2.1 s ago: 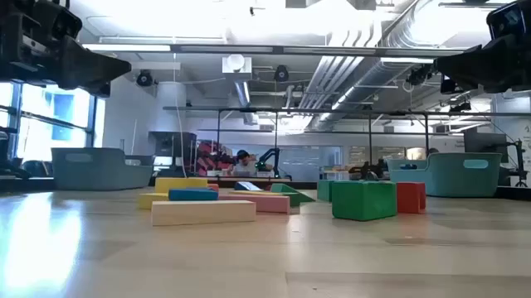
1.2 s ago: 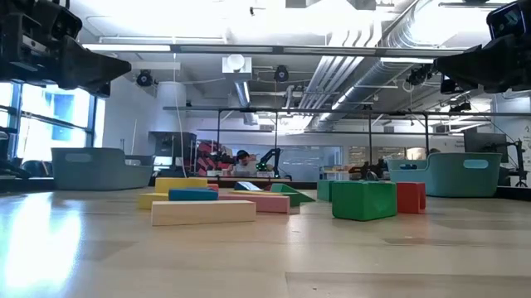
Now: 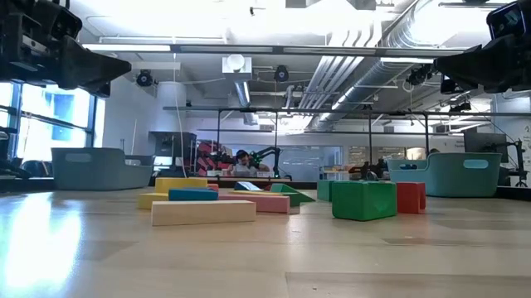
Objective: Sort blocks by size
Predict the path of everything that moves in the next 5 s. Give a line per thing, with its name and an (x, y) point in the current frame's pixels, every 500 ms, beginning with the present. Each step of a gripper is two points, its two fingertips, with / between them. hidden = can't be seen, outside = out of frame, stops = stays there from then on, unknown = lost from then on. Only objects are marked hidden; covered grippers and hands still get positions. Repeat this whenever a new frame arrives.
small green block: hidden hidden hidden hidden hidden hidden hidden hidden (405, 141) (420, 165) hidden
robot's left gripper: (130, 67)/(130, 67) (130, 67)/(130, 67) (130, 67)/(130, 67) (130, 66)/(130, 66) (131, 65)/(131, 65) (131, 65)/(131, 65) (131, 64)/(131, 64) (131, 64)/(131, 64) (131, 54)/(131, 54) stops
robot's right gripper: (436, 66)/(436, 66) (442, 8)/(442, 8) (414, 32)/(414, 32) (372, 100)/(372, 105) (345, 140)/(337, 141) (355, 189)/(336, 185) (352, 199)/(338, 195) (357, 176)/(349, 174) (414, 147)/(418, 145) (420, 174)/(426, 172) (432, 189)/(438, 186)

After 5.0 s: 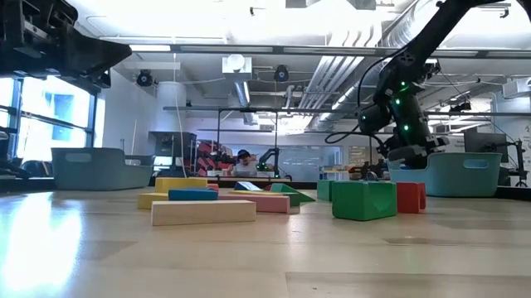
red rectangular block: (403, 197) (403, 197) (403, 197) (404, 197) (409, 196) (413, 195) (478, 114) hidden hidden hidden hidden
green arch block: (364, 200) (364, 200) (364, 200) (364, 200) (364, 200) (364, 200) (344, 203) (330, 204) stops
robot's left gripper: (131, 50)/(131, 50) (131, 50)/(131, 50) (131, 44)/(131, 44) (130, 35)/(130, 35) (129, 29)/(129, 29) (129, 29)/(129, 29) (129, 28)/(129, 28) (129, 26)/(129, 26) (129, 26)/(129, 26) (129, 25)/(129, 25) (126, 17)/(126, 17)
robot's right gripper: (432, 189)/(438, 186) (423, 160)/(431, 153) (355, 110)/(364, 111) (397, 115)/(368, 118) (422, 186)/(380, 180) (420, 207)/(396, 202) (469, 100)/(448, 108) outside outside outside (528, 59)/outside

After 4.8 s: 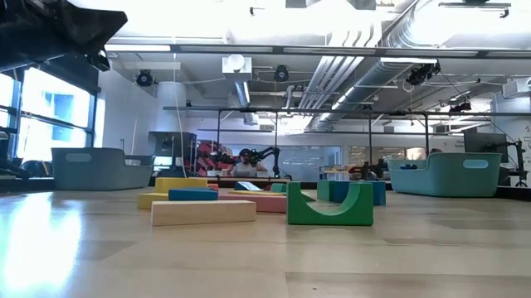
long natural wood block: (203, 213) (203, 213) (203, 213) (203, 213) (203, 213) (223, 211) (238, 211) (237, 210) hidden hidden hidden
blue half-cylinder block: (193, 199) (193, 199) (193, 199) (193, 199) (193, 199) (210, 198) (227, 197) (231, 199) stops
robot's left gripper: (127, 16)/(127, 16) (139, 26)/(139, 26) (159, 49)/(159, 49) (131, 116)/(131, 114) (146, 208)/(119, 220) (177, 216)/(165, 221) (228, 220)/(246, 218) (214, 229)/(219, 230) (210, 57)/(213, 46) outside outside
robot's right gripper: outside (418, 7)/(427, 24) (343, 70)/(355, 74) (326, 90)/(332, 94) (323, 81)/(329, 93) (334, 69)/(337, 89) (362, 66)/(352, 86) (390, 67)/(373, 87) (392, 72)/(380, 90) (391, 65)/(381, 82) (389, 62)/(379, 79)

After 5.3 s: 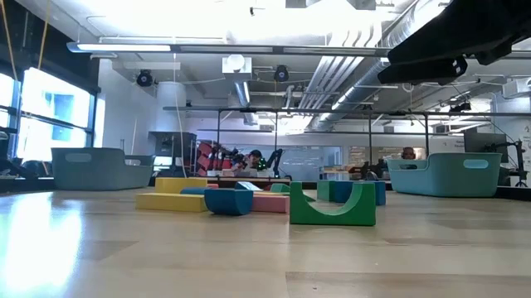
small blue triangular block: (246, 188) (246, 188) (246, 188) (246, 188) (246, 188) (246, 188) (246, 188) (246, 188) (246, 189) (241, 187) (203, 164)
robot's left gripper: outside outside (59, 35)/outside (240, 95)/(244, 85) (253, 165)/(248, 172) (258, 183)/(253, 190) (263, 168)/(260, 173) (253, 172)/(247, 177) (254, 191)/(245, 199) (248, 196)/(244, 199) (200, 147)/(201, 152)
robot's right gripper: (389, 60)/(379, 79) (389, 60)/(379, 79) (389, 61)/(378, 78) (389, 60)/(379, 79) (389, 59)/(379, 80) (373, 62)/(367, 86) (373, 64)/(367, 88) (376, 65)/(369, 89) (376, 65)/(369, 89) (377, 66)/(369, 89) (378, 69)/(371, 92)

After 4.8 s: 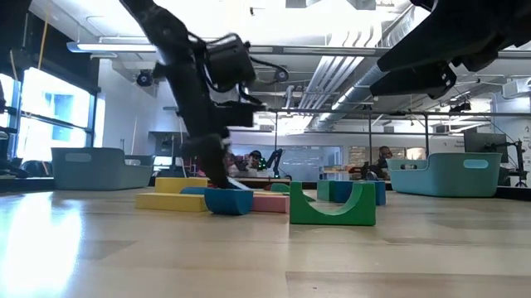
small blue triangular block: (232, 184) (159, 134) hidden hidden hidden hidden hidden hidden hidden hidden hidden
robot's left gripper: (227, 184)/(226, 188) (146, 121)/(151, 126) (117, 145)/(123, 148) (107, 164)/(113, 167) (103, 165)/(112, 172) (103, 157)/(116, 166) (141, 104)/(156, 107) (210, 68)/(221, 67) (264, 84)/(273, 81) (277, 89)/(287, 84) (255, 101)/(266, 98)
robot's right gripper: (378, 69)/(370, 92) (378, 69)/(370, 92) (379, 70)/(371, 93) (380, 70)/(371, 93) (380, 70)/(371, 93) (380, 70)/(371, 93) (373, 67)/(374, 81) (352, 88)/(361, 90) (330, 105)/(342, 109) (314, 145)/(323, 148) (276, 181)/(286, 180)

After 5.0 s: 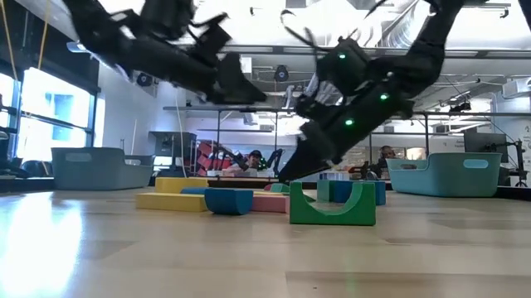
small red block: (273, 189) (273, 189) (315, 166) (368, 137) (419, 160) hidden hidden hidden hidden hidden hidden
blue rectangular block: (358, 193) (358, 193) (359, 193) (360, 193) (360, 193) (360, 193) (360, 193) (360, 193) (360, 193) (365, 177) (373, 150)
robot's left gripper: (255, 101)/(266, 98) (220, 82)/(230, 78) (220, 87)/(231, 81) (221, 91)/(232, 86) (223, 103)/(235, 100) (225, 103)/(236, 100) (225, 103)/(236, 100) (229, 90)/(241, 84) stops
robot's right gripper: (276, 181)/(286, 180) (267, 190)/(282, 190) (271, 196)/(278, 195) (353, 136)/(359, 134) (411, 167)/(420, 165) (412, 190)/(421, 188) (419, 166)/(434, 159) (346, 114)/(352, 115) (363, 140)/(362, 146) (359, 187)/(367, 190) (356, 193)/(360, 193)

